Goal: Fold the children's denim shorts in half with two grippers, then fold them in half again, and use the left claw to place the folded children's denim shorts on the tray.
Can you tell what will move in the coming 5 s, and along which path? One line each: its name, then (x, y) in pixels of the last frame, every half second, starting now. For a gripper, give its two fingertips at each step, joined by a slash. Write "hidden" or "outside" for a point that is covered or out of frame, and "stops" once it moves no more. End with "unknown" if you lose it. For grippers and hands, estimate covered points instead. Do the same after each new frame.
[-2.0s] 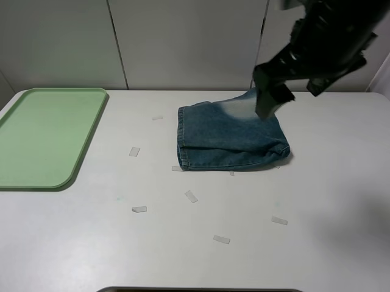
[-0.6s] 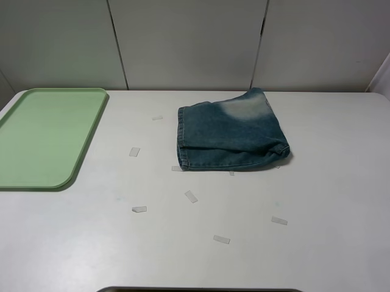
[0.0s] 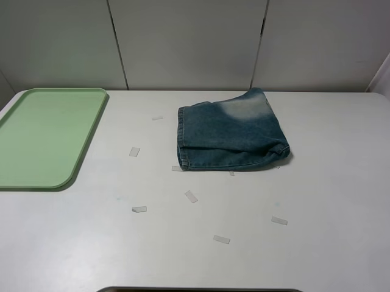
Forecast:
left gripper: outside outside outside outside (44, 109)/(1, 110) (128, 111)/(85, 113) (191, 130)/(150, 131) (209, 139)/(171, 140) (214, 143)/(183, 143) (206, 144)/(195, 144) (197, 138)/(192, 138)

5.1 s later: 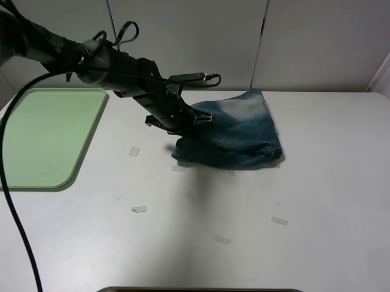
folded denim shorts: (228, 131) (180, 125) (113, 124) (61, 125) (35, 125) (35, 129) (35, 133) stops
left gripper: (194, 136)/(190, 136) (150, 114)/(145, 115) (83, 106)/(79, 107) (22, 109)/(17, 110) outside outside (14, 119)/(0, 119) outside outside outside outside

